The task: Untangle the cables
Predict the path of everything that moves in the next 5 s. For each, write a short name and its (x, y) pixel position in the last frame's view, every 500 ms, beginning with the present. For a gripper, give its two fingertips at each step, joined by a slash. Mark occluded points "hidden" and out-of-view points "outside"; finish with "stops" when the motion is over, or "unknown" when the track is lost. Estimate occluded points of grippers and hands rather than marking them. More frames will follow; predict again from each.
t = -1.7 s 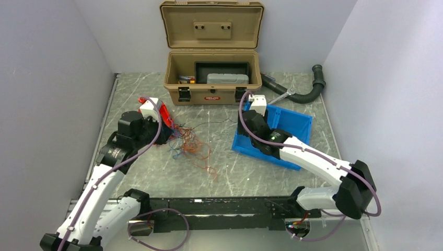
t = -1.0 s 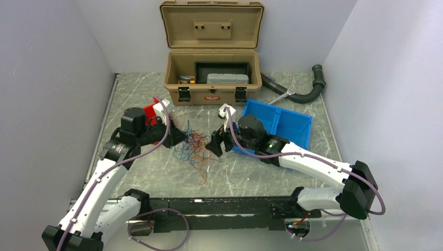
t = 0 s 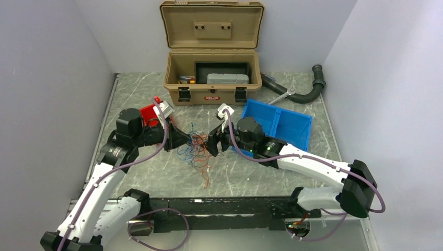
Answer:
orange cable: (200, 153) (204, 156) (206, 151) (208, 147) (205, 150) (200, 148) (200, 148) (202, 149) (204, 147) stops
orange cable: (201, 157) (205, 163) (208, 160) (210, 157) (212, 161) stops
blue cable: (190, 148) (194, 151) (198, 141) (207, 131) (209, 137) (202, 139) (198, 140) (196, 142) (198, 142) stops
black cable: (197, 147) (200, 149) (203, 143) (205, 136) (200, 140) (194, 140) (192, 138) (194, 137) (197, 136) (200, 135) (203, 142)
robot's left gripper: (192, 139)/(192, 139) (194, 139)/(194, 139) (195, 136)/(195, 136) (172, 114)/(172, 114) (154, 113)/(154, 113) (167, 118)/(167, 118) (177, 124)/(177, 124) (179, 126)/(179, 126) (164, 118)/(182, 126) (177, 115)/(190, 127) (189, 110)/(195, 117)
robot's right gripper: (201, 144)/(212, 131) (202, 144)/(213, 132) (200, 144)/(200, 144) (225, 131)/(226, 131) (227, 127)/(241, 126) (221, 133)/(233, 127) (200, 146)/(208, 134) (197, 139)/(198, 137) (203, 127)/(203, 127) (203, 112)/(203, 111) (204, 119)/(204, 119)

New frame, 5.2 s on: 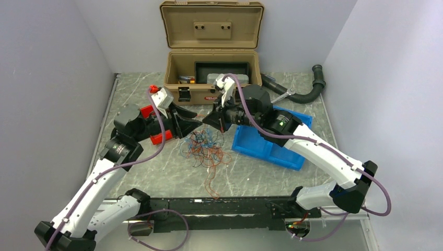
orange cable: (208, 148) (209, 148) (215, 122) (232, 90) (240, 89) (238, 88) (235, 89) (222, 104) (209, 116) (205, 106) (213, 118)
orange cable: (211, 163) (211, 163) (214, 164) (219, 167) (220, 168) (220, 168) (220, 168) (215, 158) (209, 144) (203, 133) (213, 142)
blue cable: (201, 141) (199, 141) (203, 144) (202, 152) (201, 156) (199, 156) (199, 155) (200, 140) (201, 122) (198, 113) (207, 130)
black cable: (204, 145) (206, 144) (209, 148) (218, 153) (221, 156) (221, 156) (221, 156) (220, 147) (217, 135) (215, 122) (219, 136)
robot's left gripper: (197, 114)/(201, 121) (201, 117)/(204, 119) (201, 146)/(204, 148) (201, 150)/(203, 151) (196, 142)/(204, 146) (207, 128)/(213, 135) (217, 140)/(217, 140) (215, 120)/(215, 120) (208, 100)/(208, 100) (206, 86)/(206, 86) (218, 106)/(218, 106)
robot's right gripper: (203, 120)/(203, 120) (202, 119)/(203, 119) (213, 86)/(213, 86) (249, 39)/(249, 39) (262, 43)/(262, 43) (255, 49)/(255, 49) (251, 49)/(251, 49) (237, 102)/(237, 102) (235, 110)/(235, 110) (230, 112)/(231, 112) (220, 115)/(220, 115)

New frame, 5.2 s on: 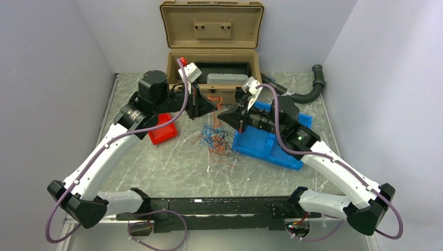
orange cable: (215, 123) (215, 126) (215, 127) (215, 127) (220, 127) (227, 127) (230, 129) (232, 128) (235, 127) (248, 123) (262, 115)
blue cable: (211, 136) (215, 137) (215, 138) (214, 137) (217, 133) (221, 129) (222, 132) (222, 135) (218, 135) (207, 141) (196, 148)
black cable: (222, 142) (223, 150) (223, 149) (223, 147) (225, 141) (226, 137) (219, 142) (220, 143) (219, 142) (213, 140) (206, 138)
robot's left gripper: (218, 107)/(218, 107) (219, 110)/(219, 110) (219, 110)/(219, 110) (220, 110)/(220, 110) (213, 108)/(220, 119) (206, 121)/(215, 130) (209, 118)/(216, 121) (217, 120)/(222, 122) (221, 126)/(221, 126) (187, 136)/(187, 136) (173, 136)/(173, 136)
robot's right gripper: (218, 115)/(218, 115) (215, 116)/(216, 115) (218, 118)/(219, 117) (212, 119)/(213, 116) (214, 113)/(215, 112) (215, 109)/(216, 108) (215, 109)/(215, 109) (214, 109)/(215, 109) (216, 109)/(217, 108) (278, 89)/(279, 89) (302, 72)/(302, 72)

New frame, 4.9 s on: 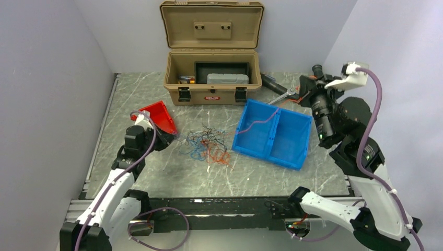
orange cable: (263, 118) (253, 121) (254, 138) (258, 144) (259, 145) (259, 145) (259, 145) (258, 145) (265, 141) (279, 138) (286, 143)
blue cable: (197, 148) (192, 146) (191, 147) (191, 147) (191, 147) (191, 147) (191, 147) (191, 147) (189, 148) stops
black cable: (207, 139) (202, 137) (199, 139) stops
robot's left gripper: (175, 136)/(175, 136) (172, 135)/(172, 135) (175, 135)/(175, 135) (175, 136)/(175, 136) (175, 136)/(175, 136) (175, 137)/(175, 137) (175, 137)/(175, 137) (175, 137)/(175, 137) (167, 140)/(167, 140) (159, 141)/(159, 141) (163, 139)/(163, 139)
robot's right gripper: (301, 75)/(302, 75) (282, 80)/(283, 80) (286, 107)/(298, 112) (239, 117)/(255, 114) (216, 130)/(225, 124) (217, 141)/(223, 135) (218, 145)/(222, 140) (219, 144)/(220, 143) (231, 119)/(231, 119) (285, 103)/(285, 103) (302, 108)/(303, 108)

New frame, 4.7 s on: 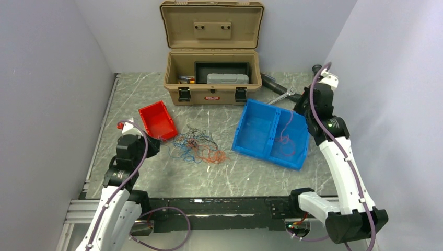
orange cable: (285, 139) (287, 147) (286, 149) (285, 150) (285, 150) stops
orange cable: (211, 154) (211, 154) (211, 154) (211, 154) (212, 154) (212, 154) (212, 154) (212, 154) (209, 153) (211, 151) (228, 145)
robot's left gripper: (160, 140)/(160, 140) (164, 139)/(164, 139) (167, 137)/(167, 137) (168, 137)/(168, 137) (181, 140)/(181, 140) (188, 136)/(188, 136) (185, 139)/(185, 139) (183, 139)/(183, 139) (184, 138)/(184, 138) (180, 138)/(180, 138) (156, 139)/(156, 139)
robot's right gripper: (299, 102)/(300, 102) (299, 125)/(299, 126) (289, 137)/(289, 137) (288, 126)/(296, 132) (275, 120)/(287, 126) (228, 134)/(239, 131) (209, 147)/(218, 141) (206, 149)/(215, 143) (212, 159)/(223, 155) (219, 156)/(220, 156) (243, 130)/(243, 130)

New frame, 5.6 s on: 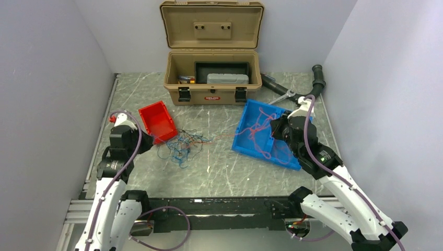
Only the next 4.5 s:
orange cable: (253, 132) (242, 128) (235, 124) (235, 122) (241, 121) (253, 121) (268, 127) (267, 140) (259, 152) (257, 157)
blue cable: (181, 148) (180, 149) (180, 150) (180, 151) (180, 152) (184, 154) (203, 156) (211, 164) stops
black cable: (187, 139) (189, 140) (190, 140) (190, 141) (191, 142) (195, 144) (211, 148) (215, 153) stops
robot's left gripper: (152, 137)/(152, 137) (158, 137)/(173, 134) (177, 131)/(192, 135) (199, 126)/(211, 137) (207, 129)/(219, 139) (215, 135)/(215, 135) (229, 135)/(229, 135) (235, 142)/(235, 142) stops
robot's right gripper: (272, 121)/(273, 121) (258, 118)/(259, 118) (250, 114)/(251, 114) (248, 113)/(249, 113) (256, 110)/(256, 110) (276, 104)/(276, 104) (303, 110)/(303, 111) (300, 113)/(317, 120) (277, 117)/(295, 121) (243, 139)/(253, 132)

